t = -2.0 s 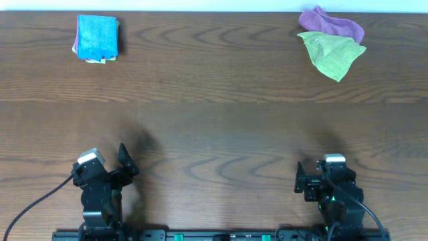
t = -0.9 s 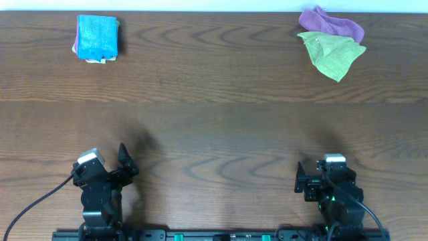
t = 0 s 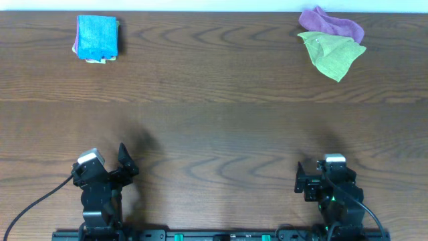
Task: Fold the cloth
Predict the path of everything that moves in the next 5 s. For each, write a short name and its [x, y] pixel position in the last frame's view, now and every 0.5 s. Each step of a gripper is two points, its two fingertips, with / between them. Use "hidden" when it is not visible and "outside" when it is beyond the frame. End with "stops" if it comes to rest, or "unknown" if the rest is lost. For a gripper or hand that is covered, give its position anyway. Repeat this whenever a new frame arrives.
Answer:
green cloth: [332, 54] [332, 54] [332, 54] [332, 54] [332, 54] [332, 54] [330, 54] [298, 60] [242, 80] [249, 100] [223, 127]
robot's right gripper: [299, 164]/[335, 163] [304, 139]/[341, 138] [311, 101]/[347, 106] [327, 46]/[361, 55] [313, 59]/[343, 63] [313, 53]/[335, 54] [326, 59]/[326, 59] [298, 20]/[298, 20] [251, 53]/[251, 53] [260, 57]/[261, 56] [203, 113]/[230, 85]

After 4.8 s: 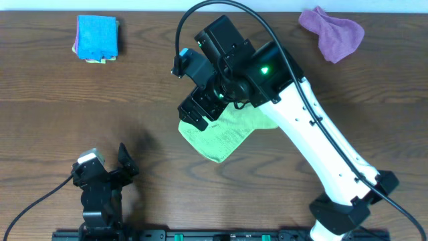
green cloth: [223, 127] [223, 127] [223, 127] [223, 127] [219, 125] [219, 125] [212, 127] [203, 130] [197, 132] stops
robot's right gripper: [183, 118]/[207, 89] [226, 119]/[253, 101] [247, 122]/[253, 119] [240, 118]/[240, 118] [221, 93]/[221, 93] [219, 101]/[219, 101] [199, 98]/[199, 98] [169, 119]/[169, 119] [167, 111]/[167, 111] [206, 97]/[206, 97] [206, 101]/[206, 101]

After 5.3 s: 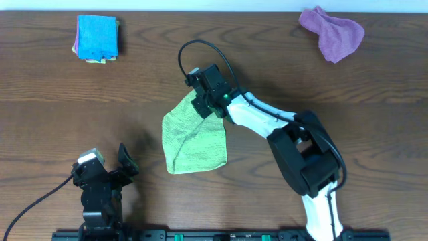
green cloth: [197, 132] [189, 137] [181, 151] [181, 151] [181, 151] [181, 151] [182, 151] [188, 149] [211, 137] [235, 125] [241, 123]
robot's right gripper: [199, 100]/[199, 100] [176, 107]/[176, 107] [158, 129]/[158, 129] [181, 98]/[181, 98] [186, 107]/[186, 107] [187, 120]/[187, 120] [190, 127]/[190, 127] [205, 126]/[205, 126] [236, 116]/[236, 116] [270, 108]/[270, 108] [270, 111]/[289, 106]

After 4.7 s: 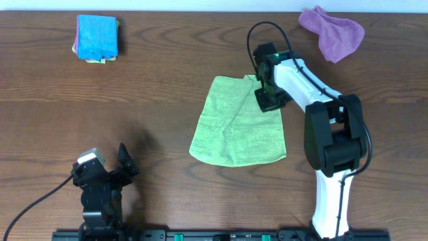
robot's left gripper: [91, 158]/[122, 145] [91, 158]/[122, 145] [98, 156]/[127, 143] [99, 143]/[125, 132] [133, 125]/[158, 127] [183, 98]/[210, 108] [207, 86]/[208, 86] [213, 88]/[213, 88] [220, 90]/[220, 90] [223, 85]/[224, 85] [222, 80]/[222, 80]
robot's right gripper: [275, 109]/[275, 109] [269, 102]/[293, 96] [297, 101]/[330, 97] [301, 121]/[347, 114] [295, 122]/[338, 113] [302, 119]/[344, 112] [328, 120]/[351, 117] [324, 138]/[358, 136] [340, 174]/[376, 172] [340, 182]/[376, 181] [340, 182]/[376, 182]

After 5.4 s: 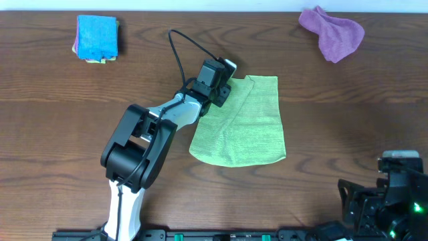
green cloth: [241, 123] [238, 121] [232, 117] [228, 114] stops
robot's left gripper: [221, 84]/[221, 84] [211, 82]/[211, 82] [190, 79]/[190, 79] [186, 64]/[186, 64] [164, 100]/[165, 100] [146, 125]/[148, 126] [166, 143]/[170, 142] [173, 151]/[178, 149] [168, 152]/[186, 146] [173, 147]/[190, 142] [177, 151]/[197, 146]
robot's right gripper: [340, 182]/[376, 182] [339, 182]/[376, 182] [339, 180]/[376, 180] [340, 172]/[382, 172] [321, 153]/[359, 153] [306, 140]/[330, 144] [278, 149]/[291, 155] [277, 145]/[292, 151] [273, 146]/[287, 151] stops

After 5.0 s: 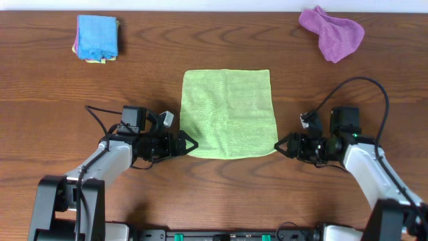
robot's left gripper: [177, 151]/[197, 146] [176, 145]/[196, 140] [184, 149]/[200, 143] [184, 156]/[200, 148] [184, 161]/[200, 151] [185, 159]/[192, 155] [187, 155]/[187, 155] [188, 139]/[188, 139] [187, 128]/[187, 128] [177, 146]/[190, 145] [183, 150]/[194, 150]
robot's right gripper: [275, 147]/[288, 151] [273, 145]/[285, 150] [266, 144]/[277, 148] [264, 148]/[274, 152] [265, 150]/[274, 153] [270, 152]/[273, 153] [271, 153]/[271, 153] [271, 137]/[271, 137] [271, 131]/[271, 131] stops

